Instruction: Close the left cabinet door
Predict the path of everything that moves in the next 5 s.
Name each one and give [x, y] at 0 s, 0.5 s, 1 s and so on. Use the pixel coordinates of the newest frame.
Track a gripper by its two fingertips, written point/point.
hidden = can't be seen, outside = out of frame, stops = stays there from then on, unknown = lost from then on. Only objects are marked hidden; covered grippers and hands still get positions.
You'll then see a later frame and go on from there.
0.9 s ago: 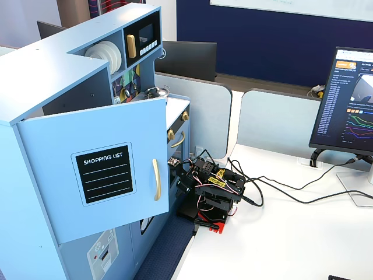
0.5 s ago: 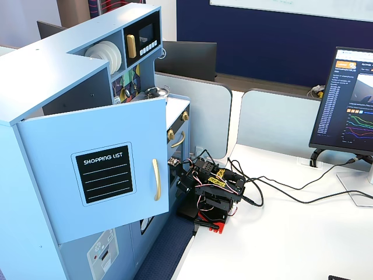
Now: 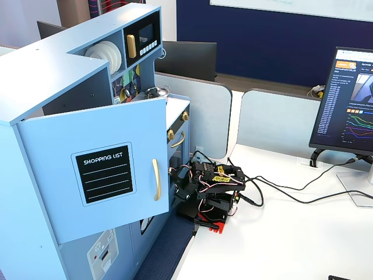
blue cabinet door with shopping list: [102, 169] [102, 169] [102, 169] [102, 169] [96, 163] [88, 157] [81, 155] [77, 154] stops
black robot gripper: [171, 205]/[173, 208] [167, 205]/[172, 213] [168, 205]/[175, 211] [169, 205]/[177, 209] [151, 193]/[157, 198] [137, 184]/[142, 188] [125, 171]/[127, 177] [121, 168]/[123, 174] [125, 171]/[127, 177] [133, 178]/[135, 181] [156, 187]/[158, 189]

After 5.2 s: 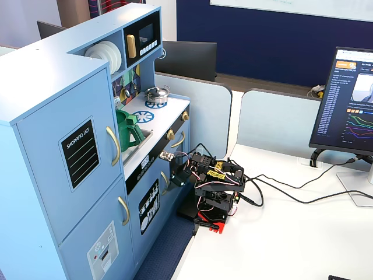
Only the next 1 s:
black robot gripper: [166, 190]/[167, 192] [174, 195]/[176, 197] [175, 196]/[177, 197]

